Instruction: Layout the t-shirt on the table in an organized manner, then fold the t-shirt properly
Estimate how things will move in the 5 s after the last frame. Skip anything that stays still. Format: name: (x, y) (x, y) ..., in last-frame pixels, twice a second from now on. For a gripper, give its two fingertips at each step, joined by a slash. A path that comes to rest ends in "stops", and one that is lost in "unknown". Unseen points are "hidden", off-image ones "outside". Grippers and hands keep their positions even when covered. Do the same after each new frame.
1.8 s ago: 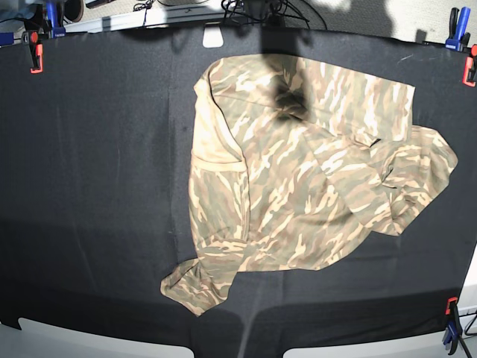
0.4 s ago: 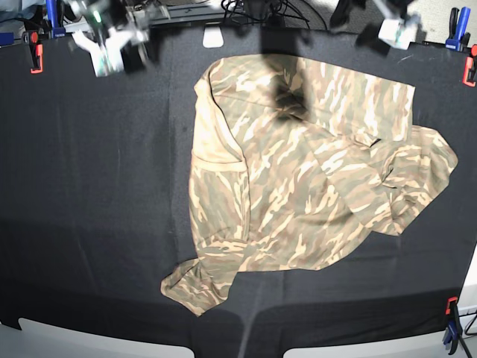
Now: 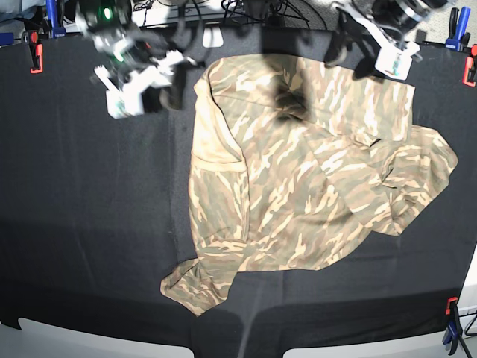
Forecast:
camouflage t-shirt: (300, 170) (300, 170) (300, 170) (298, 171) (295, 171) (270, 170) (210, 162) (158, 147) (150, 144) stops
robot's left gripper: (353, 75)/(329, 63) (352, 75)/(329, 63) (353, 75)/(329, 63) (353, 75)/(329, 63) (353, 75)/(329, 63) (353, 79)/(329, 66) (361, 106)/(336, 92) (379, 112)/(353, 100) (371, 184)/(345, 175) (303, 203)/(282, 195) (287, 205)/(273, 202)
robot's right gripper: (184, 104)/(166, 109) (218, 90)/(199, 99) (205, 90)/(195, 94) (189, 96)/(186, 97) (184, 98)/(183, 98) (125, 109)/(124, 109) (26, 126)/(25, 126) outside outside outside outside

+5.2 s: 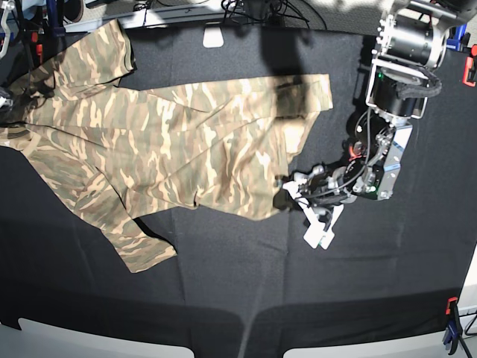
camouflage t-shirt: (150, 143) (168, 160) (197, 188) (209, 201) (231, 213) stops
robot's left gripper: (280, 205)/(279, 205) (299, 253)/(299, 253) (364, 302)/(363, 302) (384, 283)/(383, 283) (397, 301)/(397, 300) (404, 294)/(391, 292) (367, 289)/(353, 288) (372, 288)/(358, 286) stops
robot's right gripper: outside outside outside outside outside (14, 189)/outside (127, 246)/(112, 251) (177, 246)/(164, 252) (163, 249)/(158, 251) (187, 249)/(174, 257) (183, 242)/(170, 249)

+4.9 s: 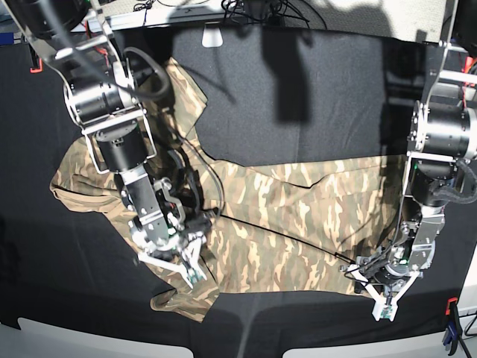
camouflage t-shirt: (230, 211) (230, 211) (229, 211) (227, 211) (223, 211) (223, 211) stops
robot's left gripper: (372, 288)/(358, 287) (372, 288)/(358, 287) (372, 288)/(358, 287) (372, 288)/(358, 287) (371, 288)/(357, 287) (372, 288)/(358, 286) (372, 287)/(358, 286) (370, 274)/(356, 272) (371, 283)/(357, 281) stops
robot's right gripper: (183, 242)/(171, 249) (174, 244)/(164, 249) (169, 259)/(169, 259) (122, 264)/(121, 264) (72, 289)/(72, 289) (73, 288)/(73, 288) (94, 240)/(76, 243) (107, 227)/(89, 229) (136, 244)/(120, 242) (127, 221)/(114, 220) (76, 240)/(75, 240)

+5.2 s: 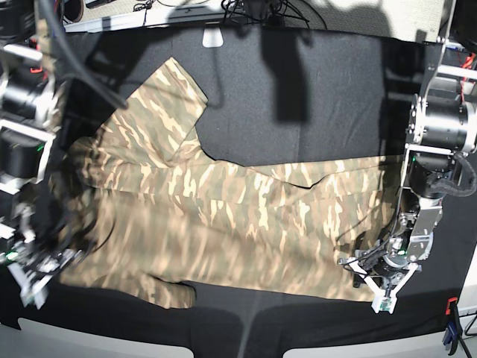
robot's left gripper: (370, 283)/(356, 281) (371, 283)/(357, 281) (371, 283)/(357, 281) (350, 270)/(339, 265) (388, 227)/(377, 214) (395, 183)/(386, 169) (410, 175)/(401, 162) (409, 188)/(401, 175) (413, 176)/(406, 163) (409, 191)/(401, 179) (403, 187)/(395, 174)
robot's right gripper: (55, 258)/(54, 258) (48, 282)/(47, 282) (46, 282)/(30, 281) (72, 279)/(57, 279) (92, 257)/(76, 263) (102, 191)/(82, 199) (102, 188)/(82, 197) (102, 188)/(82, 197) (107, 189)/(87, 198) (106, 188)/(87, 197) (116, 182)/(97, 192)

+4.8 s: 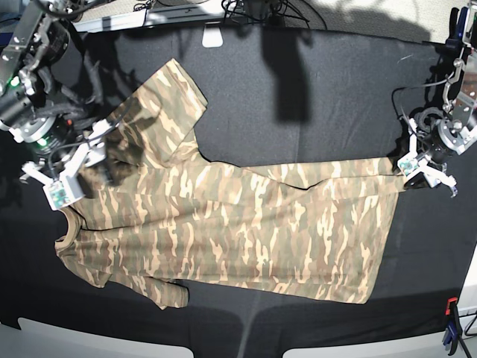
camouflage t-shirt: (217, 213) (217, 213) (217, 213) (217, 213) (217, 213) (216, 213) (216, 196) (216, 179) (218, 162) (220, 153) (217, 161)
robot's left gripper: (406, 187)/(398, 174) (393, 185)/(392, 184) (393, 185)/(393, 184) (392, 185)/(392, 184) (392, 185)/(392, 184) (392, 187)/(391, 187) (385, 156)/(385, 156) (404, 127)/(404, 126) (418, 89)/(418, 88) (421, 77)/(421, 76) (413, 107)/(413, 106)
robot's right gripper: (114, 185)/(95, 194) (155, 148)/(138, 163) (194, 58)/(184, 77) (182, 72)/(169, 87) (170, 86)/(162, 94) (143, 88)/(143, 88) (99, 48)/(98, 48) (82, 15)/(81, 15) outside (44, 8)/(43, 9) (64, 54)/(63, 54)

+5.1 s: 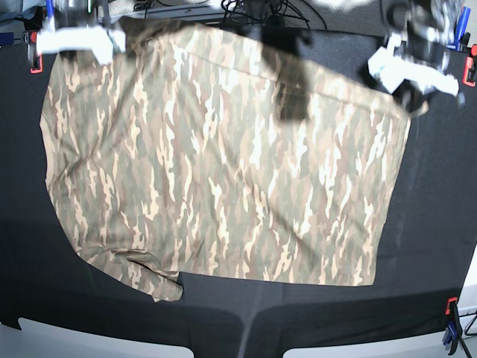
camouflage t-shirt: (216, 163) (215, 175) (215, 181) (215, 183) (215, 186) stops
robot's left gripper: (410, 118)/(410, 118) (404, 158)/(403, 158) (397, 160)/(397, 159) (398, 162)/(397, 161) (405, 165)/(404, 164) (402, 170)/(401, 169) (403, 178)/(402, 178) (403, 178)/(402, 178) (403, 178)/(402, 178) (410, 182)/(396, 175) (410, 182)/(396, 175)
robot's right gripper: (70, 69)/(69, 69) (95, 135)/(94, 135) (87, 176)/(86, 176) (68, 167)/(67, 168) (58, 170)/(57, 170) (62, 178)/(61, 178) (78, 196)/(78, 196) (101, 203)/(78, 210) (153, 161)/(135, 180) (139, 137)/(124, 160) (137, 143)/(123, 165)

